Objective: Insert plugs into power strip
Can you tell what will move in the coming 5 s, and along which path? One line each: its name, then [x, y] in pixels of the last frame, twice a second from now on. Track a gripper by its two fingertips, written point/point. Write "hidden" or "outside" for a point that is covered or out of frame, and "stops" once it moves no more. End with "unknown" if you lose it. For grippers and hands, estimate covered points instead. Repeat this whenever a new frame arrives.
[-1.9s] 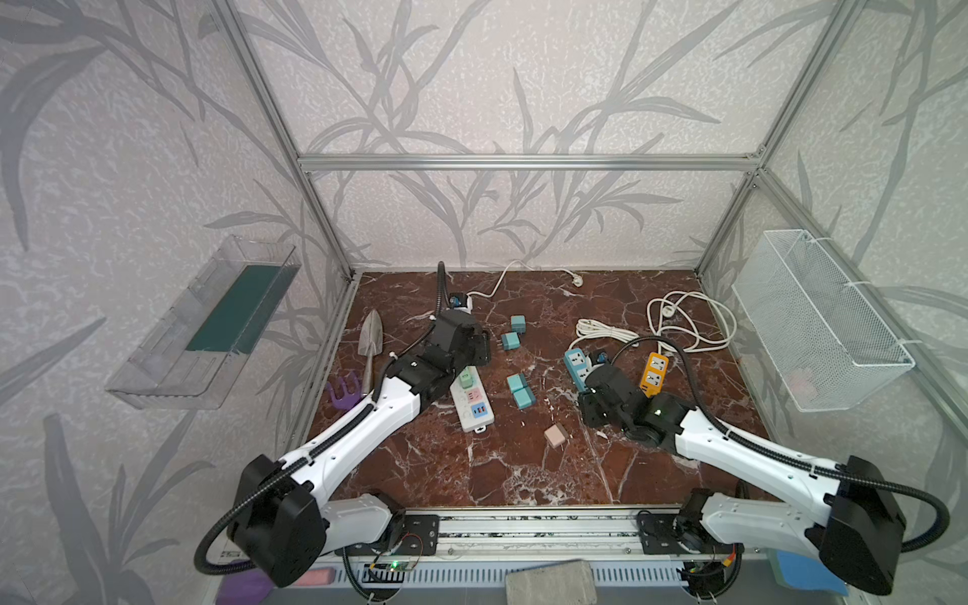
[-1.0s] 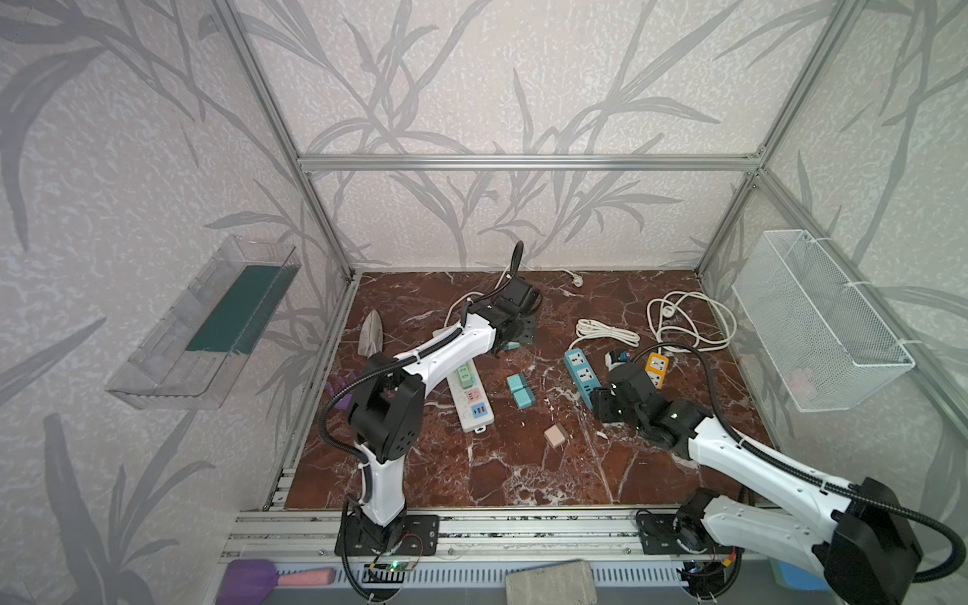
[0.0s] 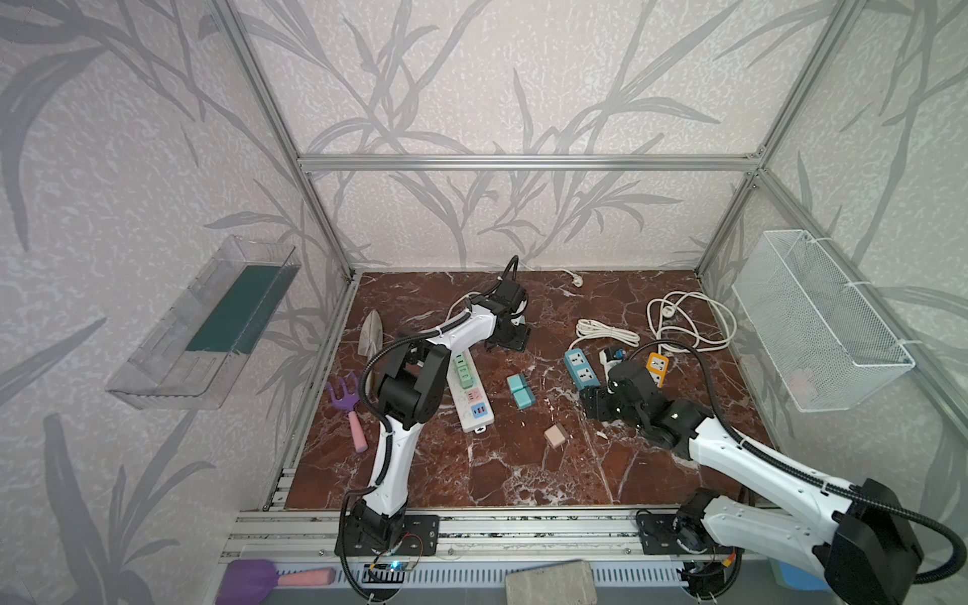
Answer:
teal plug 1: hidden [511, 342] hidden hidden hidden hidden hidden hidden hidden [538, 340] [546, 355]
robot's left gripper: [506, 339]/[526, 345] [504, 326]/[526, 333] [503, 330]/[523, 336] [503, 348]/[523, 352] [509, 350]/[530, 356] [513, 346]/[529, 359] [516, 349]/[529, 362] [514, 350]/[525, 360] [513, 352]/[522, 361] [519, 346]/[528, 356] [536, 363]/[545, 376]
robot's right gripper: [581, 393]/[609, 389] [579, 393]/[610, 389] [579, 392]/[611, 388] [580, 393]/[612, 389] [581, 393]/[612, 389] [581, 393]/[613, 388] [580, 393]/[613, 389] [580, 394]/[611, 390] [580, 395]/[611, 390] [583, 392]/[609, 388] [577, 377]/[588, 373]

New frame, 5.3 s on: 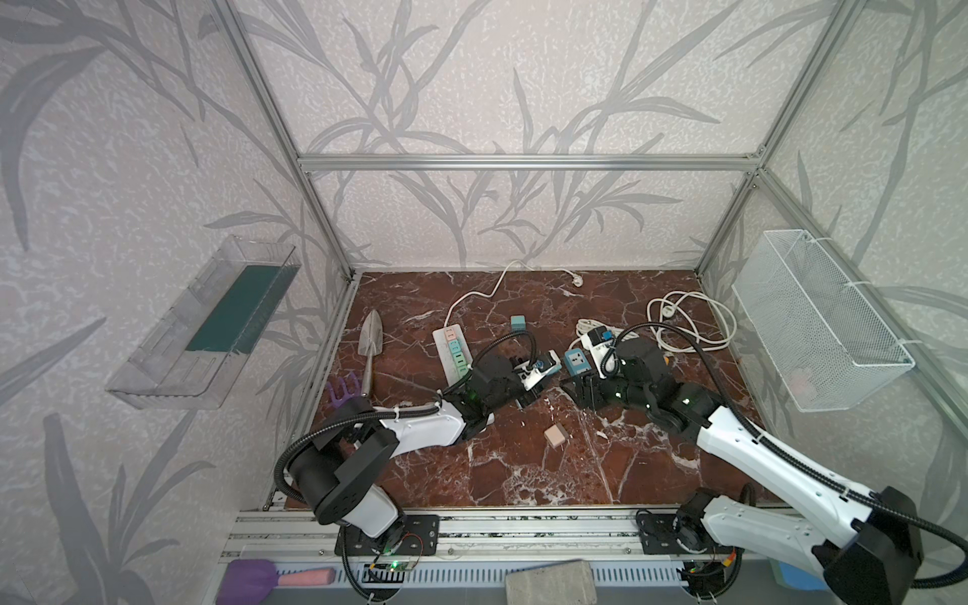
teal plug 1: [554, 368] [555, 369] [556, 368] [553, 360] [512, 369] [476, 395] hidden hidden hidden hidden hidden
robot's left gripper: [546, 360]/[554, 374] [546, 360]/[554, 374] [547, 362]/[555, 377] [538, 353]/[549, 373] [446, 316]/[479, 328] [390, 329]/[425, 318] stops
robot's right gripper: [560, 384]/[580, 376] [545, 375]/[564, 369] [542, 367]/[551, 365] [542, 362]/[549, 360] [506, 366]/[514, 363] [468, 392]/[477, 387] [467, 392]/[477, 387] [467, 392]/[477, 387] [463, 388]/[473, 383] stops

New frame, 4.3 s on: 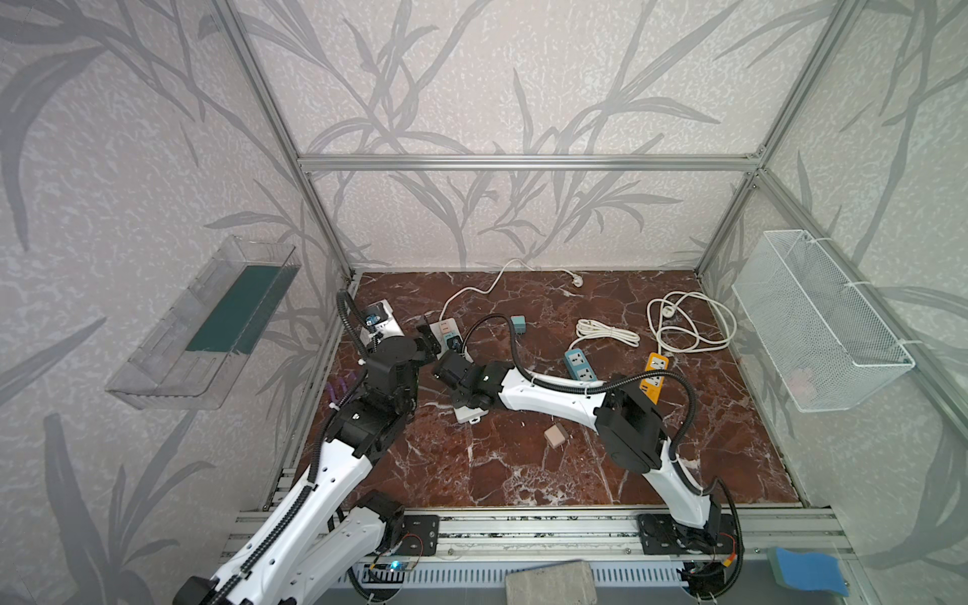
robot's left gripper: [391, 330]/[424, 318] [391, 331]/[423, 318] [390, 331]/[423, 319] [383, 330]/[422, 316] [392, 328]/[432, 316] [392, 328]/[432, 315] [393, 327]/[433, 315] [396, 327]/[435, 316] [433, 326]/[461, 322] [483, 369]/[503, 370] [497, 414]/[513, 415]
robot's right gripper: [460, 384]/[469, 380] [460, 386]/[470, 382] [461, 387]/[471, 383] [459, 400]/[480, 389] [454, 385]/[476, 371] [460, 370]/[480, 357] [463, 373]/[482, 363] [479, 369]/[499, 358] [568, 389]/[589, 383] [582, 391]/[607, 387] [577, 386]/[603, 386]

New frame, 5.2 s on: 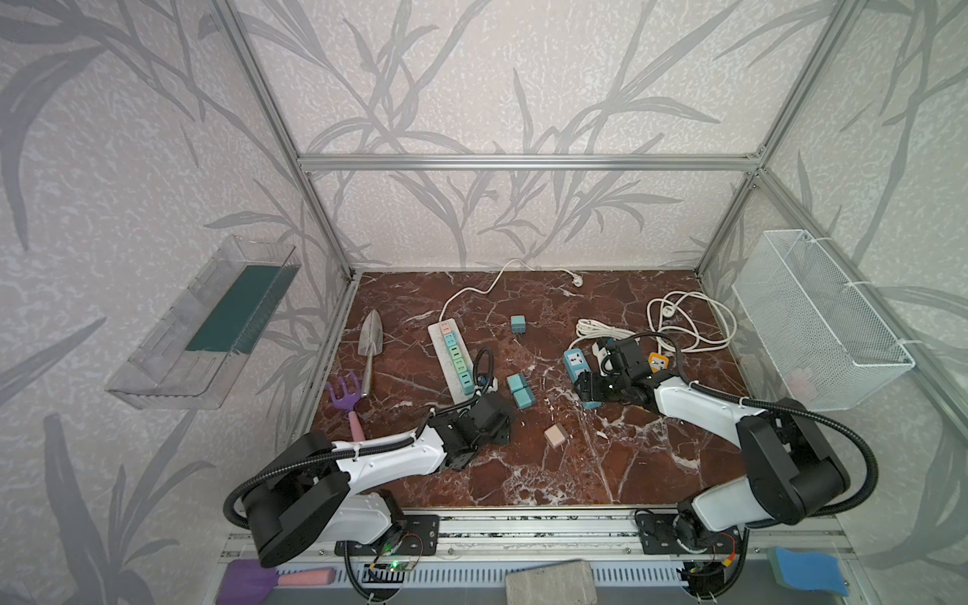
teal plug 2: [517, 324] [517, 324] [517, 324] [517, 324] [517, 324] hidden hidden hidden hidden [552, 357] [564, 369]
robot's left gripper: [493, 419]/[509, 420] [469, 416]/[488, 415] [456, 408]/[474, 407] [494, 406]/[511, 408] [491, 348]/[514, 347] [505, 316]/[528, 318] [505, 323]/[525, 325] [503, 323]/[520, 326] [506, 324]/[516, 326] [530, 335]/[542, 341] [562, 361]/[572, 373]
robot's right gripper: [573, 387]/[597, 388] [561, 389]/[582, 391] [569, 381]/[591, 382] [584, 388]/[608, 389] [589, 389]/[612, 390] [585, 386]/[612, 386] [586, 389]/[613, 389] [585, 389]/[612, 389] [585, 389]/[611, 388] [590, 384]/[612, 383] [597, 386]/[610, 383]

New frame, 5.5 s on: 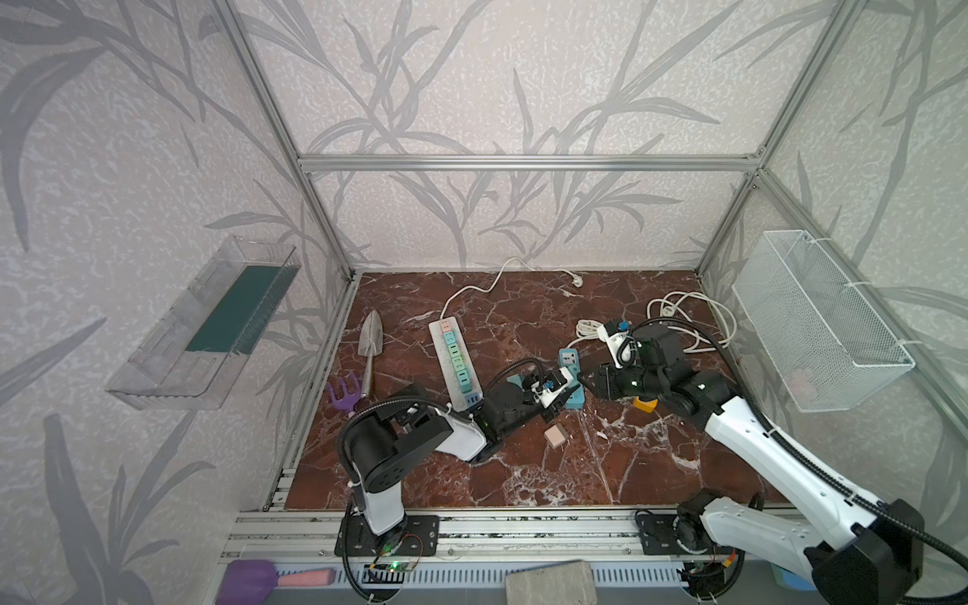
teal plug 2: [573, 386] [572, 387] [572, 383] [577, 370] [577, 358] [571, 355] [569, 354] [567, 353] [566, 351] hidden hidden
robot's left gripper: [569, 372]/[578, 386] [568, 380]/[577, 393] [567, 380]/[575, 394] [545, 374]/[563, 392] [505, 338]/[530, 339] [486, 364]/[508, 360] stops
robot's right gripper: [576, 377]/[592, 374] [564, 382]/[578, 378] [563, 384]/[570, 381] [578, 362]/[587, 360] [575, 357]/[585, 355] [569, 350]/[578, 349] [572, 349]/[582, 347] [570, 347]/[579, 346] [567, 347]/[576, 345] [564, 356]/[576, 354] [564, 358]/[584, 354]

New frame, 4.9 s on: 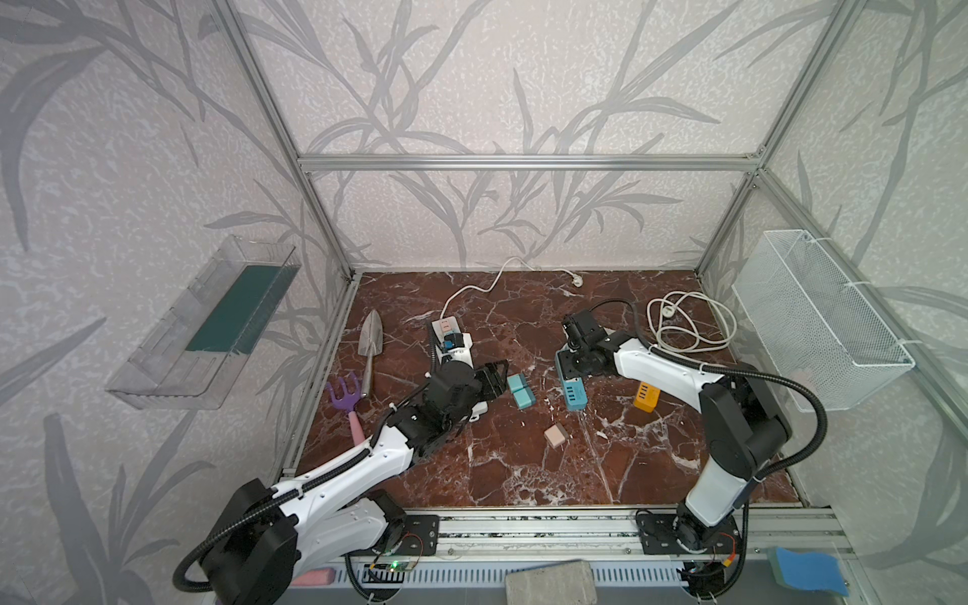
robot's left gripper: [486, 367]/[506, 362] [491, 366]/[511, 360] [496, 370]/[514, 365] [514, 386]/[532, 384] [507, 378]/[528, 380] [517, 392]/[536, 390] [528, 388]/[544, 387] [511, 384]/[529, 385] [521, 393]/[538, 394] [528, 394]/[545, 396] [514, 386]/[535, 388]
robot's right gripper: [562, 366]/[581, 362] [572, 346]/[592, 343] [571, 346]/[590, 344] [590, 355]/[615, 353] [598, 373]/[623, 372] stops

